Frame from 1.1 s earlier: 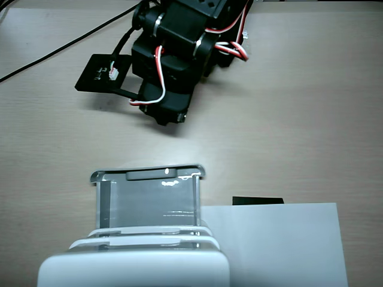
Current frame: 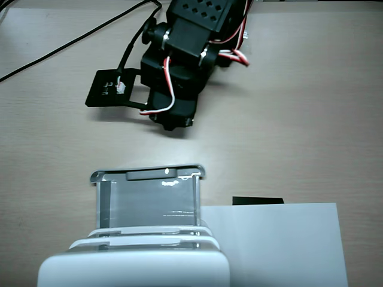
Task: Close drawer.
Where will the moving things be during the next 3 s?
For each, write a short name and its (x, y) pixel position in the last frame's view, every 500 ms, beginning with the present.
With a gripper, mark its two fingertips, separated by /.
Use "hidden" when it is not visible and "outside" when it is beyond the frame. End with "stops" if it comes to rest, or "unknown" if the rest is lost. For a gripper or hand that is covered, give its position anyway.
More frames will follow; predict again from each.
translucent gray drawer: (148, 207) (148, 207) (148, 207) (152, 248) (153, 261) stops
gripper: (168, 126)/(167, 127) (161, 131)/(161, 131) (148, 159)/(148, 160) (153, 197)/(153, 197) (151, 218)/(151, 219) (146, 180)/(146, 180) (143, 176)/(143, 176)

